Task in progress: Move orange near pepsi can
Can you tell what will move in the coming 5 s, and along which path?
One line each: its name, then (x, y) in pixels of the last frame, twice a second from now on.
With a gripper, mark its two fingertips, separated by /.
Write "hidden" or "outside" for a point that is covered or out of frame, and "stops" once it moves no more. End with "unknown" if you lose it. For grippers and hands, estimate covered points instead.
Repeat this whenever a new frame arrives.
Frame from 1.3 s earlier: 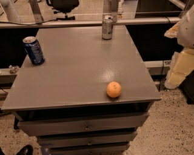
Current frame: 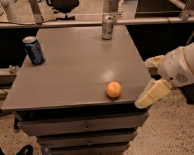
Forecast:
orange: (114, 90) (114, 90) (114, 90) (114, 90) (114, 90) (113, 91) (113, 87) (113, 79) (108, 72) (91, 61) (74, 51)
robot gripper: (137, 105)/(145, 63) (124, 103)/(136, 64) (114, 104)/(130, 67) (108, 107)/(126, 70) (103, 102)/(119, 74) (104, 97)/(113, 81) (105, 91)/(112, 79) (106, 84)/(113, 71) (100, 77)/(107, 64) (84, 65)/(91, 53) (66, 55)/(74, 45)

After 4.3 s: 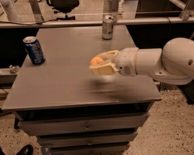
orange: (97, 64) (80, 54) (66, 51) (58, 51) (55, 52) (52, 53) (50, 55) (48, 57) (48, 58) (49, 57) (49, 56)
robot gripper: (90, 68)/(97, 56) (72, 58)/(80, 48) (58, 54)/(67, 45) (50, 54)/(59, 45) (48, 54)/(56, 47) (45, 55)/(53, 47) (42, 57)/(51, 49) (41, 59)/(50, 51) (41, 61)/(50, 52) (41, 63)/(53, 51) (41, 68)/(63, 47)

